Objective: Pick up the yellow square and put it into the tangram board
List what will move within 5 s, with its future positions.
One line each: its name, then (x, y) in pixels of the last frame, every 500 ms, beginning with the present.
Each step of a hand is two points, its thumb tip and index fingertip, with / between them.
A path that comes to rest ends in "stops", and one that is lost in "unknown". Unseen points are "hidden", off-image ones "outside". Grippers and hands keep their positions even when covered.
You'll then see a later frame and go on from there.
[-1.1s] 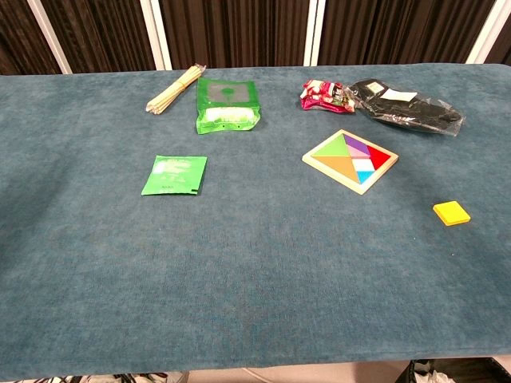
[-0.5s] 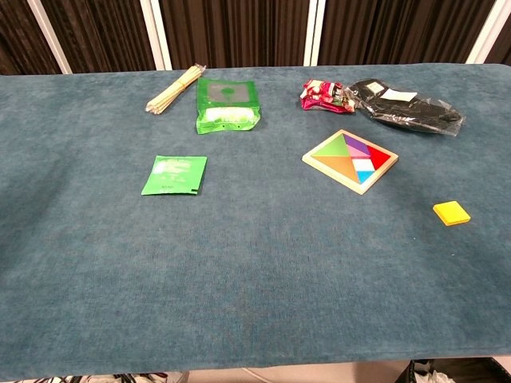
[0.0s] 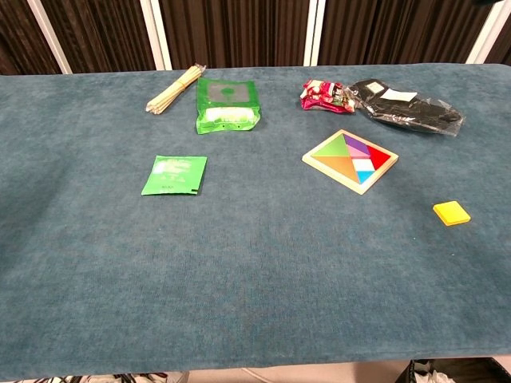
yellow square piece: (452, 213) (452, 213) (452, 213) (452, 213) (452, 213) (452, 213) (452, 213) (448, 210) (433, 162) (362, 141) (354, 152)
robot hand: outside outside (506, 204)/(462, 147) (480, 237)/(445, 191) (462, 228)/(441, 197) (450, 228)/(437, 204) (454, 226)/(442, 203) (452, 221)/(443, 199) (437, 171)/(430, 152) (360, 148)/(363, 133) (352, 159)/(354, 144)

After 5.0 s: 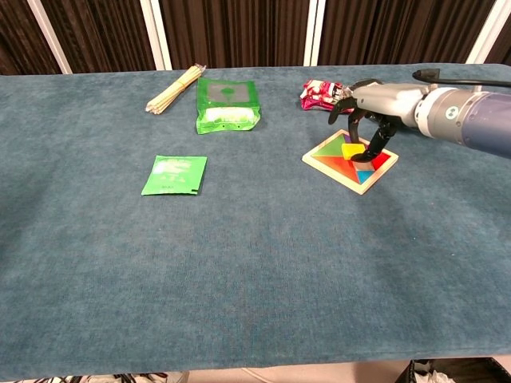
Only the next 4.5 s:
yellow square piece: (354, 152) (363, 157) (363, 159) (363, 160) (361, 160) (362, 160) (362, 160) stops
robot hand: (352, 159)/(354, 144) (360, 164)/(363, 148) (361, 166)/(363, 150) (362, 167)/(364, 152) (360, 167)/(362, 151) (360, 167)/(362, 151) (361, 166)/(362, 151) (362, 166)/(361, 151) (362, 166)/(357, 151) (380, 144)/(371, 102)

